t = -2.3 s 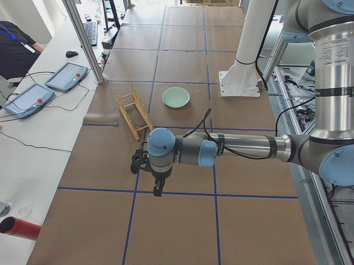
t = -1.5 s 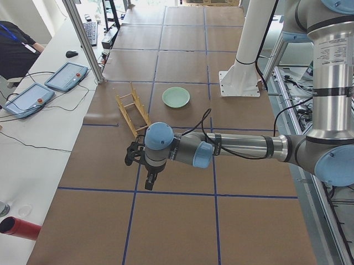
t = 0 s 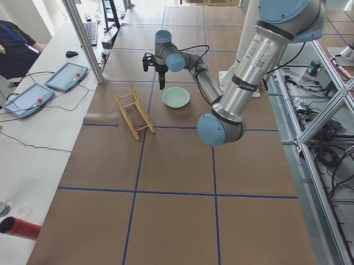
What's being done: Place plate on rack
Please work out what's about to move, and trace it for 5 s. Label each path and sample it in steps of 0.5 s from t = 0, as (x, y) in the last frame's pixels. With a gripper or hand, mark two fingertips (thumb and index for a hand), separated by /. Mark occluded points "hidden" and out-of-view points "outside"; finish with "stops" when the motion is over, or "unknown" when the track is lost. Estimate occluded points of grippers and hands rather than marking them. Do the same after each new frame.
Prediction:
light green plate: (176, 97) (176, 97) (176, 97) (176, 97) (176, 97) (176, 98) (175, 98) (175, 96) (170, 83) (157, 61) (142, 54)
robot gripper: (161, 90)/(162, 87) (166, 88)/(168, 85) (171, 86)/(173, 83) (174, 85)/(176, 83) (171, 89)/(173, 86) (170, 91)/(171, 88) (171, 91)/(172, 89) (172, 88)/(173, 85) (167, 73)/(168, 70) (156, 49)/(157, 46) (144, 43)/(144, 40)

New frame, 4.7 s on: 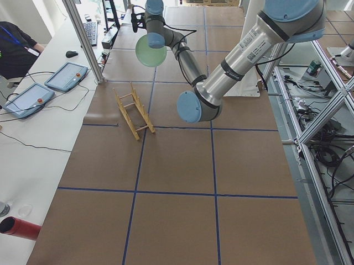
light green plate: (151, 50) (134, 57) (119, 64) (118, 72) (117, 80) (121, 85) (124, 90) stops
robot gripper: (151, 38)/(152, 35) (137, 48)/(137, 46) (124, 58)/(124, 56) (124, 67)/(125, 64) (125, 76)/(125, 73) (130, 83)/(130, 80) (133, 88)/(133, 86) (134, 96)/(135, 93) (135, 104)/(136, 101) (136, 114)/(138, 111) (132, 147)/(135, 145)
human hand on the left: (1, 54)/(1, 56) (4, 55)/(5, 57) (7, 56)/(8, 59) stops

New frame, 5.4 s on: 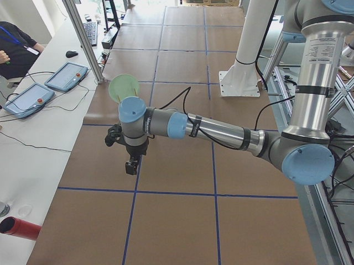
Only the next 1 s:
robot gripper: (129, 174)/(133, 173) (140, 187)/(143, 185) (141, 193)/(144, 191)

